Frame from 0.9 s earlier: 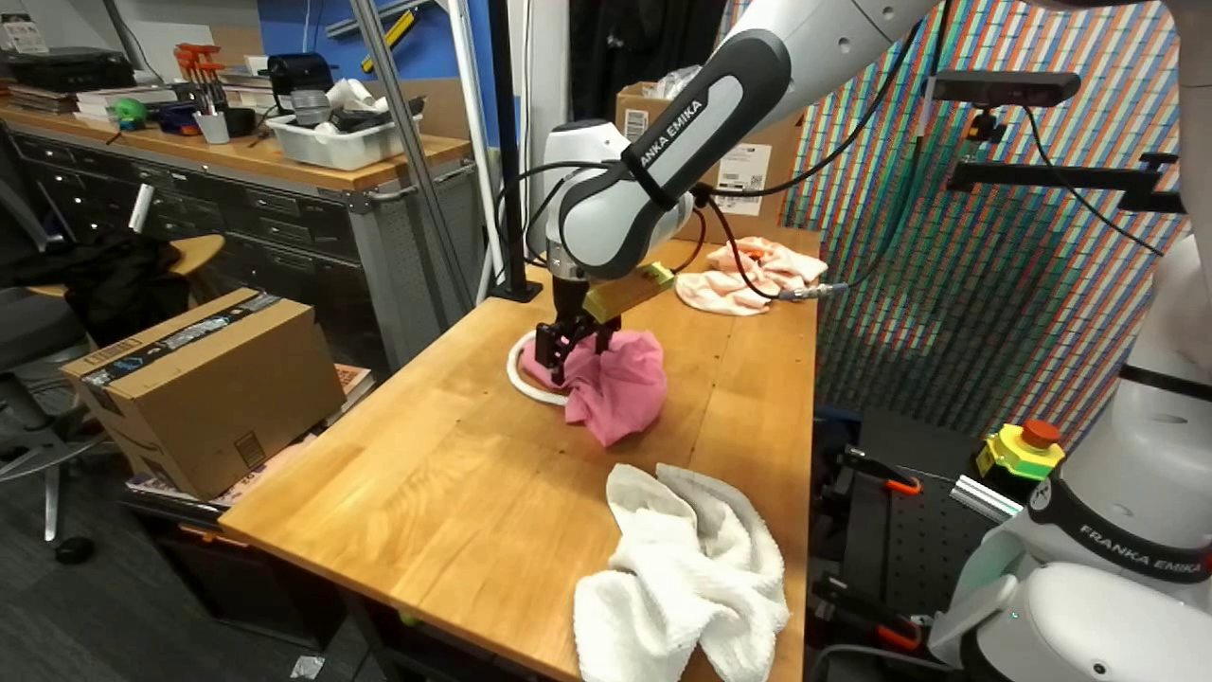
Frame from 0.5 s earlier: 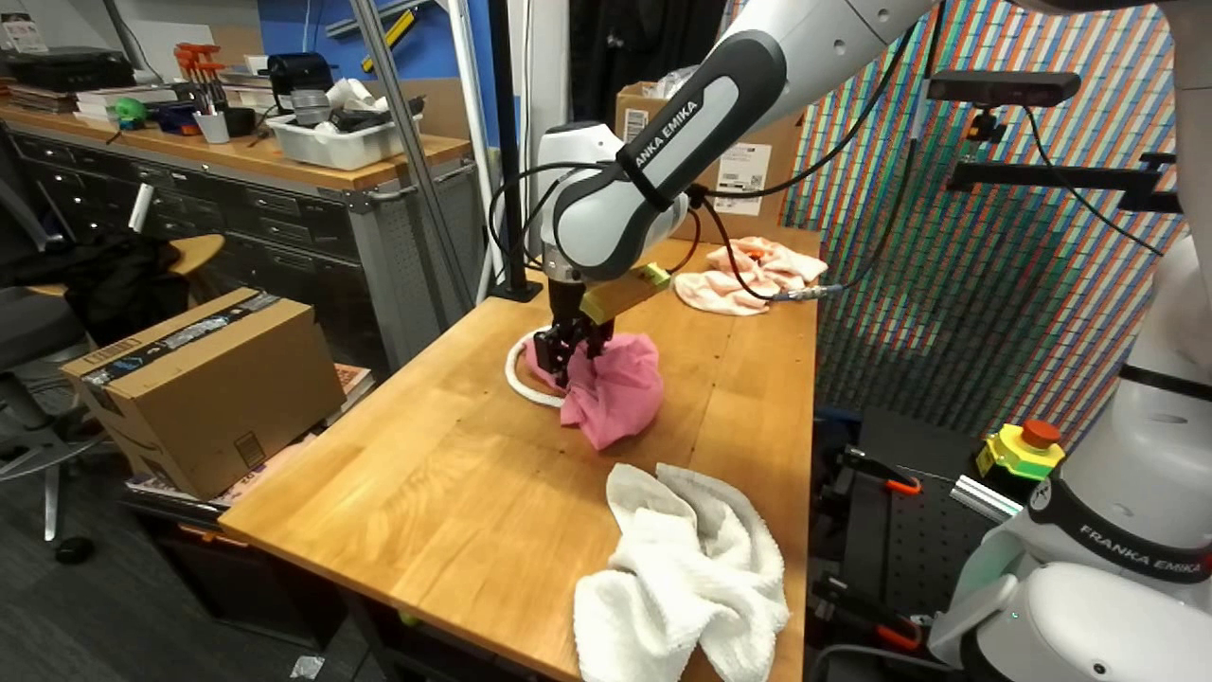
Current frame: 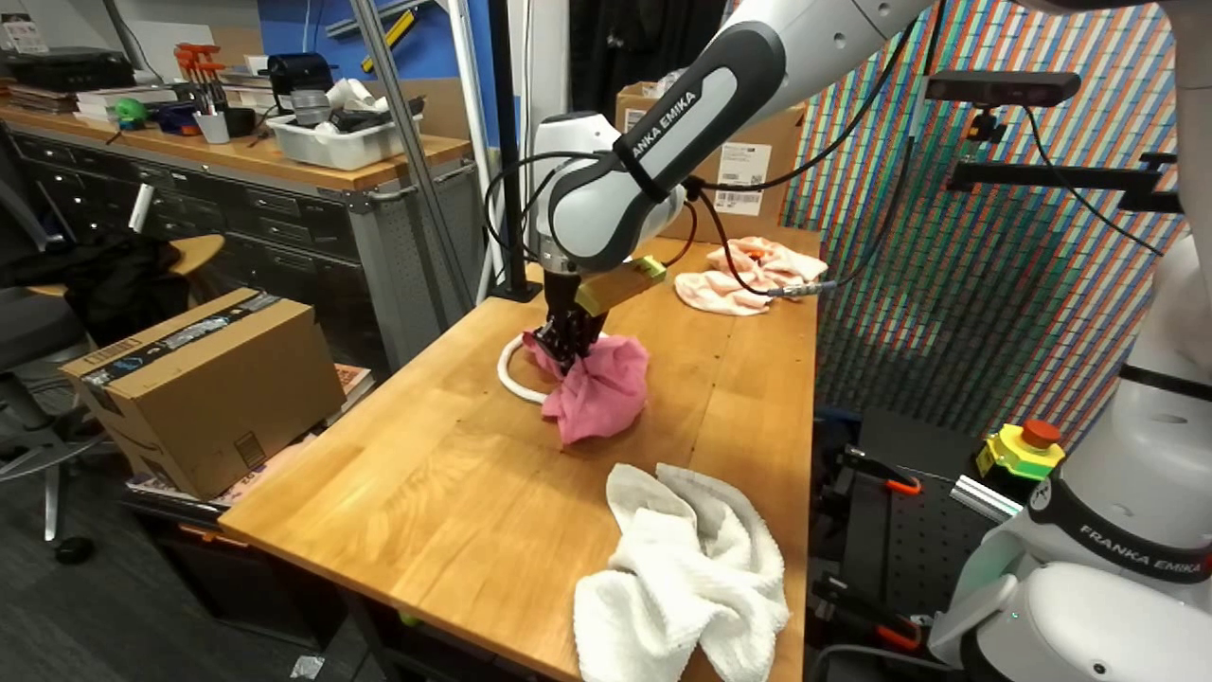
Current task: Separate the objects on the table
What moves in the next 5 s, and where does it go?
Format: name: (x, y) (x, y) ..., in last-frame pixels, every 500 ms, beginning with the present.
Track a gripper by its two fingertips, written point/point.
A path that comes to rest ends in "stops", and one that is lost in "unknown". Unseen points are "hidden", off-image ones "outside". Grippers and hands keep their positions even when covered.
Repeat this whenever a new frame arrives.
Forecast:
pink cloth: (593, 383) (586, 374) (573, 382) (548, 388) (519, 393) (501, 358) (511, 290) (579, 271) (657, 287) (683, 312) (670, 339)
white rope: (557, 366) (550, 364) (543, 364) (527, 365) (507, 367) (494, 368) stops
gripper: (577, 370)/(569, 375) (570, 351)/(564, 355) (559, 356)/(553, 359) (526, 360)/(520, 364) (499, 365)/(494, 370) (488, 328)/(482, 332) (500, 251)/(493, 255) (562, 225)/(556, 229) (649, 245)/(643, 249) (684, 265)/(675, 271) (709, 261)/(679, 284)

